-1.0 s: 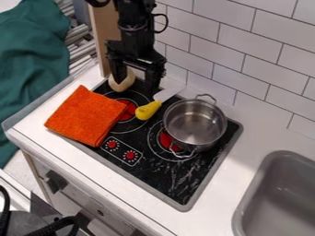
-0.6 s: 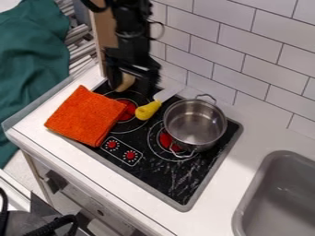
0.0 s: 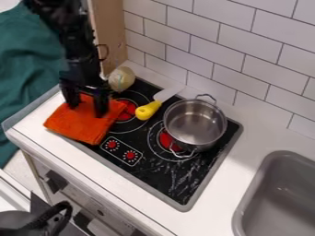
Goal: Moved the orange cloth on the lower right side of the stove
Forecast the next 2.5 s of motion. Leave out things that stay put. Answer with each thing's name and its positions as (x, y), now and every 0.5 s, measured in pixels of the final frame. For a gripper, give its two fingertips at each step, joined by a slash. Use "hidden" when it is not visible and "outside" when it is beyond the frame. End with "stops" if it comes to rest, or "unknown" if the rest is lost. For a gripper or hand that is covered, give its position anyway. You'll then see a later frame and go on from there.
orange cloth: (85, 116) (85, 118) (97, 130) (108, 142) (126, 155) (135, 165)
black robot gripper: (73, 107)/(100, 117) (75, 109)/(101, 120) (86, 119)/(113, 131) (97, 129)/(126, 143) (114, 139)/(143, 155) (120, 148)/(151, 163)

